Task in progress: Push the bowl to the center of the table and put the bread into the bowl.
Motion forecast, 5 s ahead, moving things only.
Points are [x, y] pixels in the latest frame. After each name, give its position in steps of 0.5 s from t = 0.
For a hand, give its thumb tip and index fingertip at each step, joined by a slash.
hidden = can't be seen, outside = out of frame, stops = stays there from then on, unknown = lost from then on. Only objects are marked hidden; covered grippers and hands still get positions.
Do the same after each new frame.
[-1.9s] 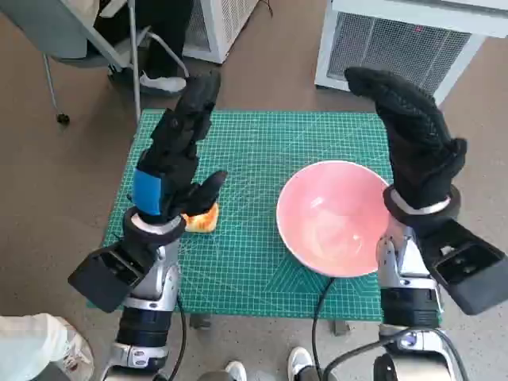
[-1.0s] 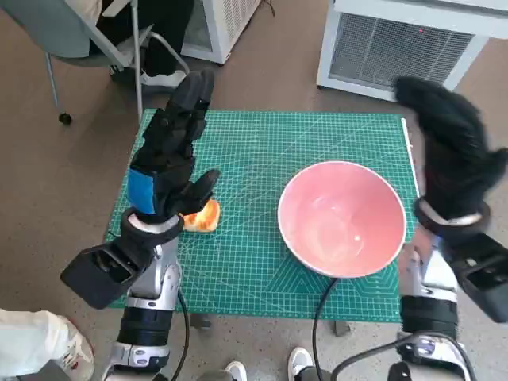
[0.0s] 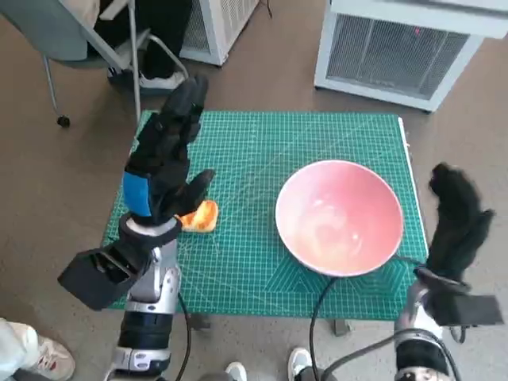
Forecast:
pink bowl: [341, 219] [341, 219] [337, 216] [322, 203] [295, 187] [290, 187] stops
hand on the left: [212, 171]/[203, 79] [208, 172]/[198, 76] [201, 171]/[191, 76] [197, 172]/[184, 77] [193, 176]/[175, 81] [184, 183]/[170, 93] [171, 203]/[179, 131] [174, 222]/[197, 162] [172, 226]/[208, 181] [180, 230]/[212, 197] [181, 232]/[207, 203]
hand on the right: [491, 212]/[439, 167] [462, 217]/[416, 192] [445, 197]/[405, 178] [427, 170]/[391, 154] [406, 139]/[371, 127] [403, 122]/[365, 110] [437, 104]/[374, 70] [454, 118]/[347, 52] [464, 141]/[347, 65] [462, 143]/[345, 68] [467, 146]/[351, 70]

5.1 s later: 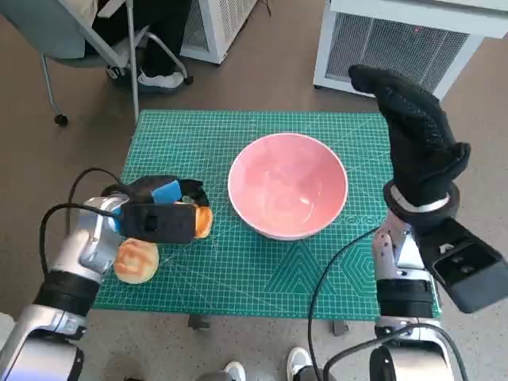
long striped bread: [183, 217] [218, 184] [252, 151] [281, 153] [289, 173] [291, 188] [294, 192] [290, 199] [287, 202] stops
hand on the left: [181, 233]/[206, 204] [213, 204]/[243, 170] [246, 175]/[280, 135] [273, 176]/[309, 139] [275, 191]/[315, 152] [247, 197]/[298, 139] [184, 213]/[229, 139] [126, 253]/[166, 181] [113, 278]/[151, 207] [122, 278]/[154, 221] [134, 272]/[158, 232]
hand on the right: [468, 146]/[352, 70] [466, 146]/[350, 71] [465, 147]/[349, 73] [468, 150]/[350, 74] [473, 158]/[354, 79] [479, 162]/[358, 80] [483, 167]/[362, 84] [479, 167]/[357, 85] [473, 160]/[351, 84] stops

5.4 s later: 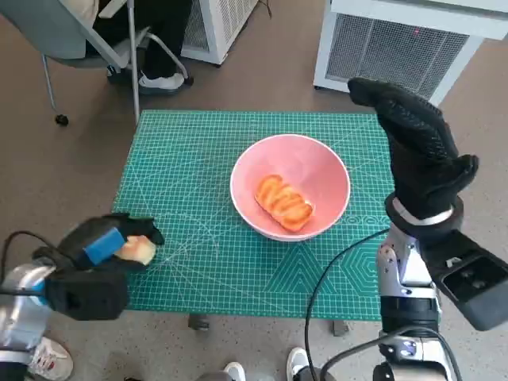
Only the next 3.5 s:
round bread bun: [134, 248] [177, 194] [219, 139] [281, 140] [298, 161] [312, 181] [308, 186] [307, 182]
hand on the left: [143, 267]/[162, 241] [183, 217]/[205, 193] [224, 168]/[248, 145] [285, 166]/[310, 149] [298, 185]/[331, 160] [296, 188]/[328, 135] [298, 158]/[294, 57] [275, 134]/[248, 4]
hand on the right: [475, 159]/[351, 83] [475, 154]/[352, 78] [475, 149]/[353, 73] [474, 147]/[352, 72] [473, 147]/[351, 74] [478, 149]/[355, 75] [490, 142]/[366, 68] [505, 117]/[375, 36]

